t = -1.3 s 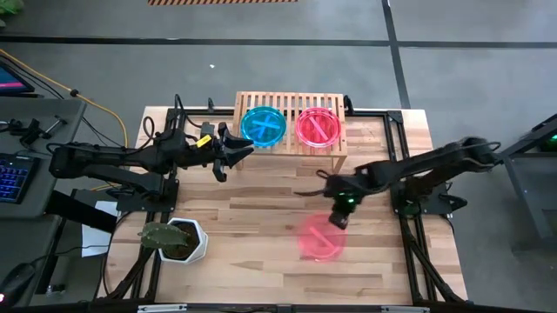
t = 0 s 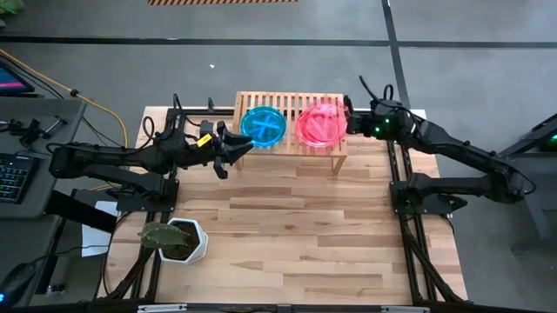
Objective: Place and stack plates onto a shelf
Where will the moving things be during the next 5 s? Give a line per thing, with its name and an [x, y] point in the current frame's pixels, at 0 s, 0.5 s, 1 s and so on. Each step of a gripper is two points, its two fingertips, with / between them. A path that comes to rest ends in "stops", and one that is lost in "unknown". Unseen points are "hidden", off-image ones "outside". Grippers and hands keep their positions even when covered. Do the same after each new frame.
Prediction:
robot's left gripper: [253, 139]/[254, 145] [253, 139]/[253, 145] [253, 139]/[254, 145] [253, 139]/[254, 145] [253, 139]/[254, 145] [253, 139]/[254, 145] [237, 142]/[236, 148] [220, 161]/[220, 161] [218, 175]/[218, 175] [218, 183]/[218, 183] [220, 181]/[220, 181]
robot's right gripper: [348, 120]/[348, 120] [344, 123]/[344, 123] [337, 124]/[345, 124] [337, 123]/[341, 119] [335, 142]/[334, 135] [335, 141]/[334, 136] [334, 149]/[334, 148] [334, 155]/[334, 155] [334, 156]/[334, 156] [335, 161]/[335, 161] [349, 178]/[349, 178]

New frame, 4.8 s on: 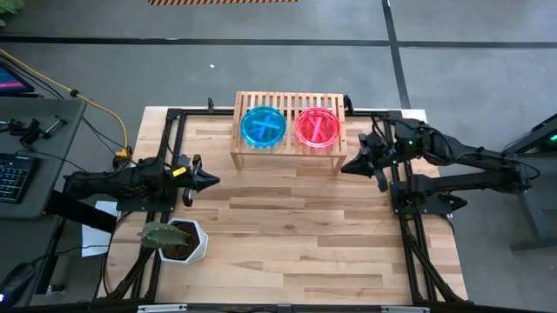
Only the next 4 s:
robot's right gripper: [341, 170]/[341, 170] [356, 188]/[356, 188] [355, 184]/[355, 184] [349, 175]/[349, 175] stops

